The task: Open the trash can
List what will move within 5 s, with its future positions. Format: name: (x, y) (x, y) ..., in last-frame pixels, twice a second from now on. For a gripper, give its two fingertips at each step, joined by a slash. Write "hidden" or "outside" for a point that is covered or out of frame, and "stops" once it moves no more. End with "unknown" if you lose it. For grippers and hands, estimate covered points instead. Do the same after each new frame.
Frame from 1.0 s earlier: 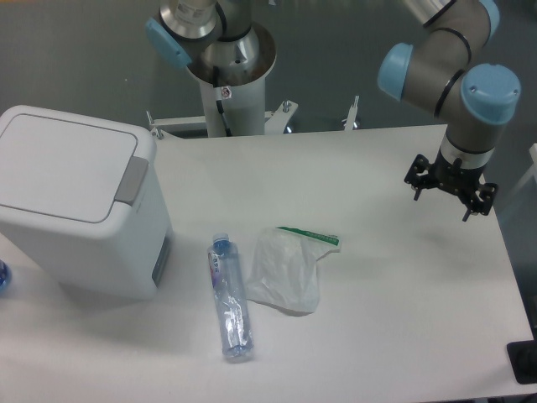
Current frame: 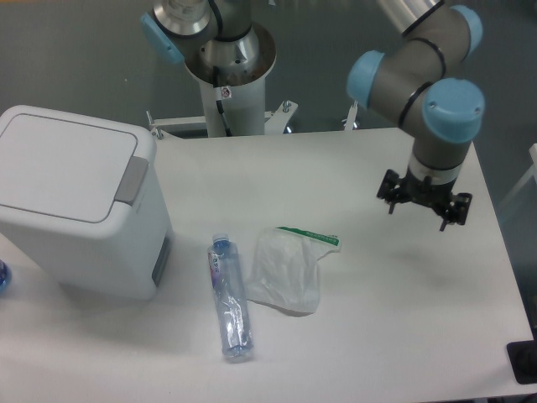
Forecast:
gripper: (443, 225)/(395, 210) (394, 235)/(345, 222) (310, 232)/(257, 219) (242, 219)/(184, 201) (201, 202)/(142, 179) (188, 203)/(131, 179) (185, 206)/(129, 182) (185, 205)/(129, 181) (186, 203)/(129, 179) (187, 207)/(131, 184) (188, 207)/(131, 183)

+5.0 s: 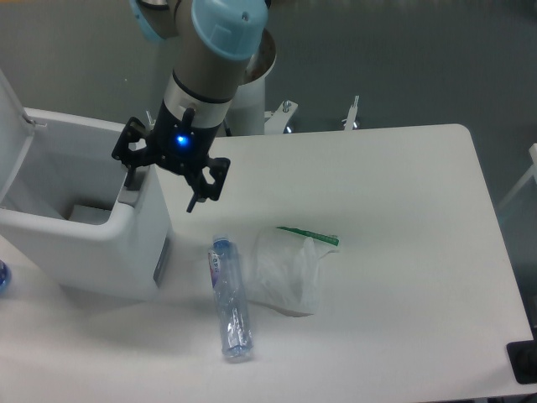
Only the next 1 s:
gripper: (188, 207)/(131, 183) (254, 208)/(193, 190) (393, 222)/(337, 222)

